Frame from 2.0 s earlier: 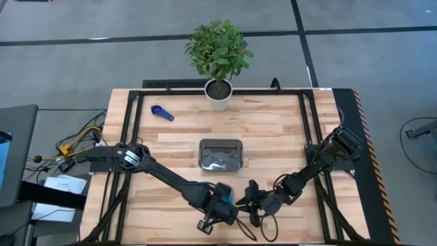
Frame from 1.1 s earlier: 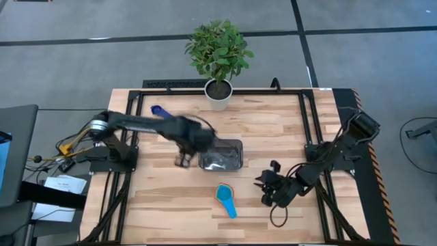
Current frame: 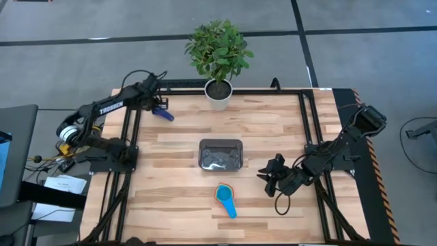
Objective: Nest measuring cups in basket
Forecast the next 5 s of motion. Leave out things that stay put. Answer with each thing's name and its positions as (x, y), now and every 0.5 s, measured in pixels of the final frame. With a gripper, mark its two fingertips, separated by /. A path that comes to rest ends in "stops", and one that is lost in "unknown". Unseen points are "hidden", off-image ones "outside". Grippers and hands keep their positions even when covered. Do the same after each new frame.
dark blue measuring cup: (161, 112) (161, 112) (161, 112) (164, 116) (166, 128) (170, 145) (172, 152) (171, 153) (171, 154) (173, 157) (187, 161)
robot's left gripper: (150, 106)/(154, 106) (148, 111)/(156, 111) (151, 110)/(152, 110) (155, 111)/(155, 111) (157, 114)/(157, 114) (162, 138)/(162, 138) (165, 142)/(166, 142) (163, 142)/(167, 143) (160, 147)/(164, 148) (166, 148)/(167, 148) (182, 150)/(182, 150)

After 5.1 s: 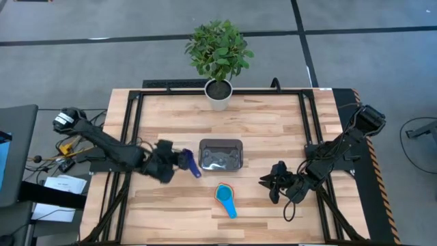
dark blue measuring cup: (190, 161) (202, 175) (215, 188) (225, 199) (225, 199) (226, 199) (227, 200) (227, 199) (229, 198) stops
robot's left gripper: (186, 153)/(186, 153) (213, 176)/(213, 176) (226, 188)/(226, 188) (221, 191)/(221, 191) (219, 191)/(222, 192) (218, 201)/(219, 205) (222, 217)/(222, 217) (228, 213)/(228, 213) stops
robot's right gripper: (259, 183)/(260, 179) (256, 179)/(258, 175) (257, 182)/(259, 178) (257, 182)/(259, 178) (257, 183)/(259, 179) (253, 187)/(254, 183) (244, 204)/(244, 200) (236, 215)/(237, 211) (237, 217)/(238, 213) (240, 214)/(241, 209) (243, 210)/(246, 201)

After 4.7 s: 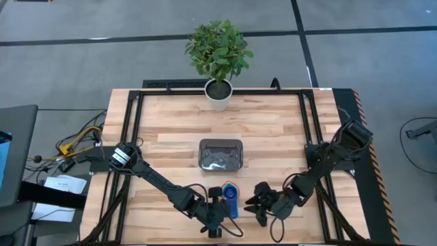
dark blue measuring cup: (231, 198) (231, 198) (231, 198) (231, 198) (231, 198) (230, 198) (230, 198) (230, 198) (229, 199) (228, 197) (224, 192)
robot's left gripper: (229, 214)/(229, 214) (229, 214)/(229, 214) (230, 214)/(230, 214) (230, 214)/(230, 214) (228, 215)/(228, 215) (223, 208)/(223, 208) (221, 207)/(221, 207) (220, 206)/(220, 206) (221, 206)/(221, 206) (225, 210)/(225, 210) (227, 207)/(227, 207)
robot's right gripper: (243, 209)/(245, 203) (241, 207)/(244, 201) (239, 208)/(240, 204) (237, 210)/(239, 205) (243, 213)/(245, 206) (239, 217)/(242, 206) (233, 214)/(235, 207) (230, 213)/(233, 207) (229, 212)/(231, 207) stops

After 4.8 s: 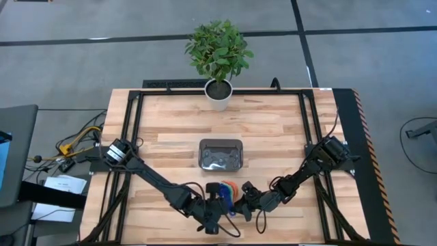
dark blue measuring cup: (225, 195) (222, 186) (219, 177) (221, 170) (225, 163) (222, 161) (219, 159) (216, 159) (214, 160) (212, 164) (211, 167)
nested light blue, green and orange measuring cups: (229, 194) (225, 185) (222, 176) (224, 169) (229, 163) (225, 161) (221, 159) (219, 159) (217, 160) (214, 163) (214, 167)
robot's left gripper: (227, 208)/(227, 208) (227, 207)/(227, 207) (216, 191)/(216, 191) (210, 181)/(210, 181) (209, 178)/(209, 178) stops
robot's right gripper: (229, 209)/(230, 207) (229, 209)/(230, 207) (224, 200)/(225, 198) (217, 176)/(218, 175) (223, 176)/(224, 175) (218, 177)/(219, 177) (216, 171)/(217, 170) (214, 169)/(215, 169) (211, 169)/(213, 170) (210, 174)/(212, 175) (211, 177)/(213, 178)

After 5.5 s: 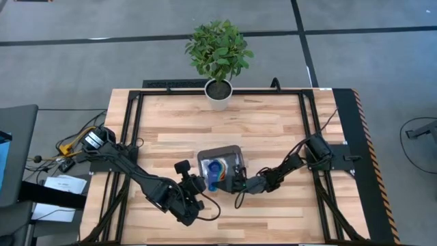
dark blue measuring cup: (214, 172) (223, 172) (226, 173) (228, 173) (230, 174) (231, 174) (231, 174) (231, 171) stops
nested light blue, green and orange measuring cups: (216, 172) (225, 172) (229, 172) (230, 172) (230, 173) (229, 174) (229, 174) (230, 172) stops
gray rectangular basket: (221, 164) (228, 165) stops
robot's left gripper: (205, 178)/(205, 178) (205, 178)/(205, 178) (205, 178)/(205, 178) (205, 177)/(205, 177) (205, 178)/(205, 178) (207, 172)/(207, 172) (208, 167)/(208, 167) (205, 177)/(205, 177) (205, 175)/(205, 175) (208, 176)/(208, 176) (215, 187)/(215, 187)
robot's right gripper: (212, 184)/(214, 185) (223, 180)/(225, 181) (231, 180)/(235, 180) (232, 180)/(237, 178) (234, 181)/(238, 178) (236, 180)/(239, 174) (227, 202)/(228, 197) (225, 200)/(225, 199) (237, 187)/(237, 186) (247, 169)/(247, 169) (257, 153)/(257, 153)

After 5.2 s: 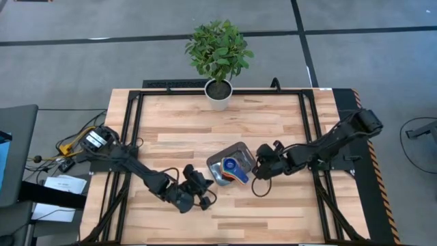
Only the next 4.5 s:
robot's left gripper: (214, 182)/(214, 182) (214, 171)/(214, 171) (201, 162)/(201, 162) (183, 141)/(183, 141) (179, 129)/(179, 129) (178, 131)/(178, 131) (178, 134)/(178, 134) (174, 134)/(174, 134) (171, 137)/(171, 137) (172, 139)/(172, 139)
robot's right gripper: (256, 156)/(256, 156) (253, 167)/(253, 167) (251, 168)/(251, 168) (259, 159)/(259, 159) (277, 140)/(277, 140) (276, 140)/(276, 140) (274, 143)/(274, 142) stops

